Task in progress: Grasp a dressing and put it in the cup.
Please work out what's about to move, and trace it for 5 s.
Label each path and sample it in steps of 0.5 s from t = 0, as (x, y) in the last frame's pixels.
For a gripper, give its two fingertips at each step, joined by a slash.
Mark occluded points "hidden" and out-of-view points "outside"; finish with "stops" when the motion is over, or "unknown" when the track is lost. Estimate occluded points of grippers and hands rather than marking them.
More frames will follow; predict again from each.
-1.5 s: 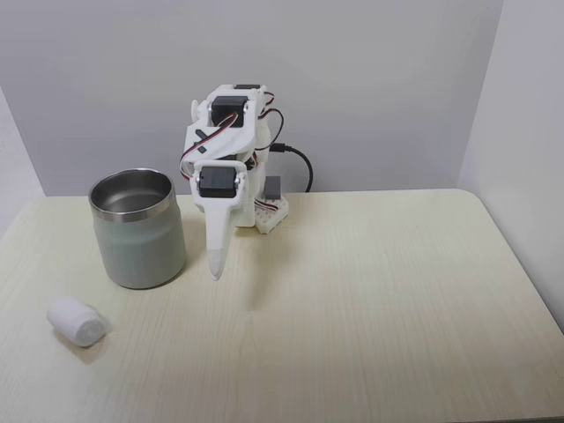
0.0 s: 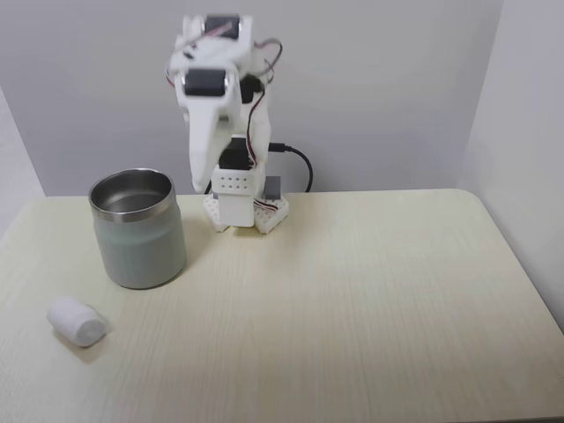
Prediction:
white rolled dressing: (77, 322) (77, 322) (77, 322) (77, 322) (78, 301) (79, 281) (67, 222) (93, 166) (115, 156) (121, 175) (127, 198)
white robot gripper: (197, 191)/(204, 186) (70, 167)/(123, 174) (26, 265)/(86, 247) (41, 323)/(94, 294) (53, 308)/(94, 283) (65, 293)/(94, 272) (58, 239)/(85, 218) (85, 184)/(113, 177) (111, 175)/(136, 175) (109, 182)/(136, 179) (99, 187)/(132, 178)

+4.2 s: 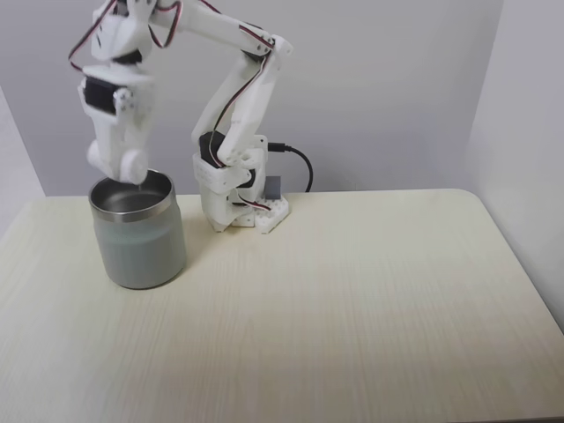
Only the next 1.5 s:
white rolled dressing: (117, 161) (123, 184) (129, 208) hidden
white robot gripper: (115, 180)/(138, 179) (105, 184)/(134, 178) (95, 189)/(130, 178) (102, 195)/(136, 183)

